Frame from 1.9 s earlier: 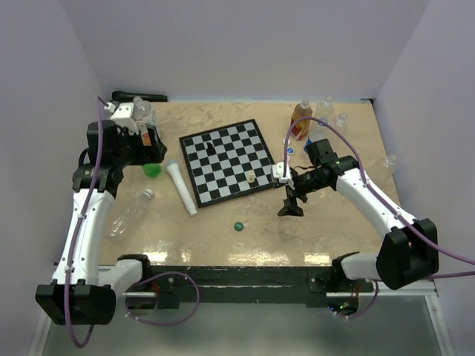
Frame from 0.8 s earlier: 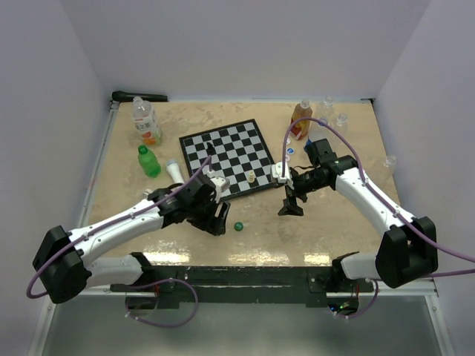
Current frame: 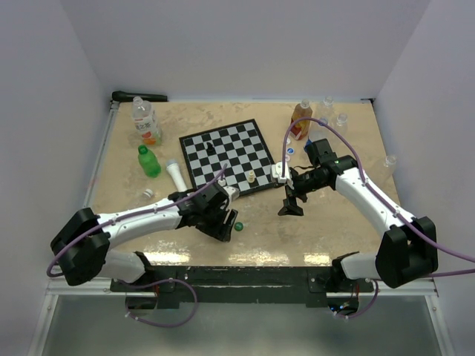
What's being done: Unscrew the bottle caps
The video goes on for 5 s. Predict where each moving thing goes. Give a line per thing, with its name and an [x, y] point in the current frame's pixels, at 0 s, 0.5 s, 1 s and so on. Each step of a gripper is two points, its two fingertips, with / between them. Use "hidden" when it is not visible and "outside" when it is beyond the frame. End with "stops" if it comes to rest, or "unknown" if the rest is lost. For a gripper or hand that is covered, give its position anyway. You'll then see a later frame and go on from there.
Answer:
green bottle cap: [238, 226] [238, 226] hidden hidden hidden hidden hidden hidden hidden [167, 188] [167, 188]
robot's left gripper: [214, 232]/[229, 239] [225, 228]/[239, 235] [232, 223]/[243, 229] [235, 224]/[242, 228] [235, 224]/[241, 227] [228, 219]/[235, 223] [213, 208]/[220, 211] [167, 187]/[175, 186] [162, 186]/[169, 185] [160, 186]/[173, 185] [165, 182]/[179, 181]

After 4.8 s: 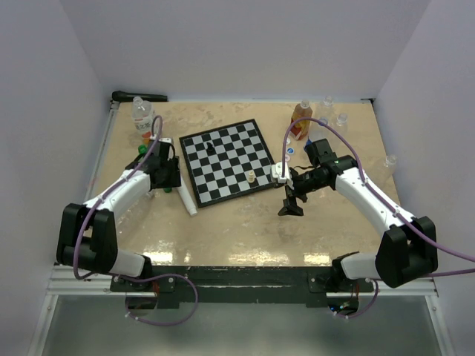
clear plastic bottle: [130, 214] [130, 214] [130, 214] hidden hidden hidden hidden hidden hidden hidden [213, 176]
white bottle cap: [148, 194] [148, 194] [148, 194] hidden hidden hidden hidden hidden hidden hidden [226, 147]
robot's left gripper: [165, 184]/[178, 183] [160, 176]/[175, 176] [137, 173]/[156, 174] [125, 176]/[148, 183] [122, 187]/[145, 198] [130, 191]/[150, 205] [132, 193]/[149, 205] [136, 201]/[143, 206] [126, 167]/[136, 172] [158, 144]/[168, 150] [228, 161]/[234, 169]

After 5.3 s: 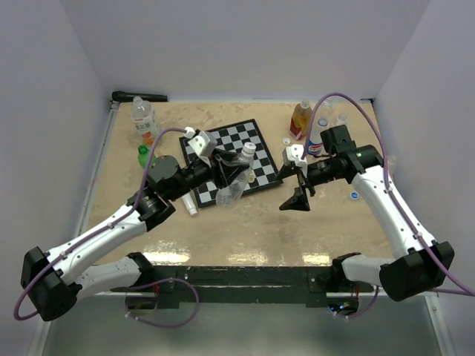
clear plastic bottle: [235, 177] [245, 166] [252, 160] [258, 154] [260, 152] [262, 159] [268, 175] [272, 186] [274, 190] [275, 193] [276, 195]
white bottle cap: [249, 148] [249, 133] [252, 125] [253, 119] [251, 117] [251, 130] [251, 163] [251, 182] [252, 189] [253, 193] [253, 195]
robot's left gripper: [241, 156]/[248, 163] [244, 143]/[252, 149] [247, 135]/[255, 140] [254, 133]/[262, 136] [251, 128]/[259, 130] [234, 130]/[253, 138] [214, 158]/[236, 176] [219, 171]/[237, 195] [224, 175]/[238, 203] [229, 177]/[242, 205] [234, 179]/[245, 207]
robot's right gripper: [280, 207]/[275, 179] [279, 196]/[276, 170] [269, 175]/[274, 154] [253, 167]/[265, 152] [253, 164]/[259, 156] [261, 169]/[265, 160] [274, 195]/[275, 183] [279, 201]/[279, 189] [281, 205]/[280, 193] [283, 208]/[281, 196] [283, 209]/[281, 197]

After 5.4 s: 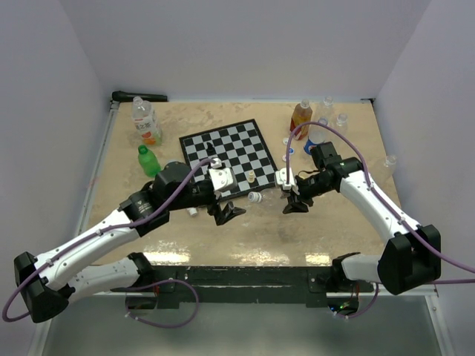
robot's left gripper: [236, 181]/[245, 210] [240, 180]/[248, 210] [251, 187]/[254, 208] [256, 195]/[256, 204] [245, 191]/[249, 192] [240, 188]/[251, 188] [227, 174]/[244, 180] [223, 167]/[235, 193] [228, 173]/[234, 203] [240, 176]/[242, 207] [243, 176]/[245, 208]

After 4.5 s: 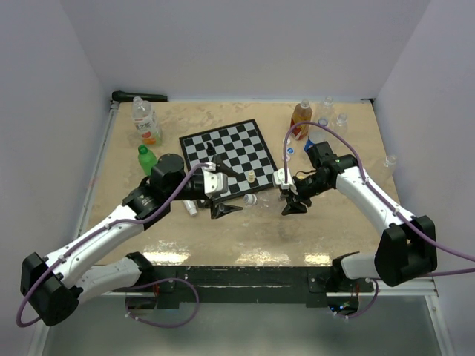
robot's left gripper: [240, 176]/[243, 207] [243, 176]/[245, 208] [244, 176]/[245, 207] [249, 181]/[248, 207] [250, 190]/[249, 207] [251, 198]/[251, 205] [247, 198]/[251, 199] [246, 197]/[250, 197] [237, 187]/[252, 191] [222, 167]/[239, 187] [230, 172]/[235, 205]

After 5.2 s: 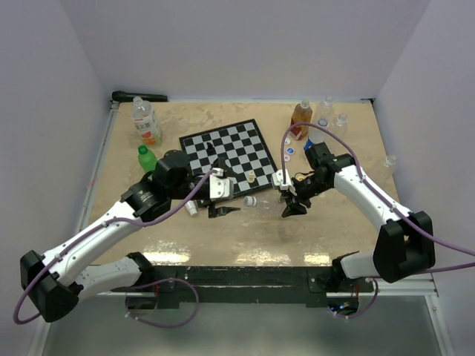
white bottle cap: [249, 202] [249, 202] [249, 202] [249, 201] [249, 201] [249, 200] [249, 244] [256, 259] [259, 254] stops
robot's left gripper: [240, 177]/[240, 208] [250, 188]/[248, 213] [250, 193]/[249, 210] [250, 199]/[250, 207] [244, 201]/[249, 203] [244, 200]/[249, 202] [231, 188]/[246, 197] [221, 186]/[237, 199] [221, 202]/[234, 216] [239, 194]/[248, 213] [251, 201]/[256, 214]

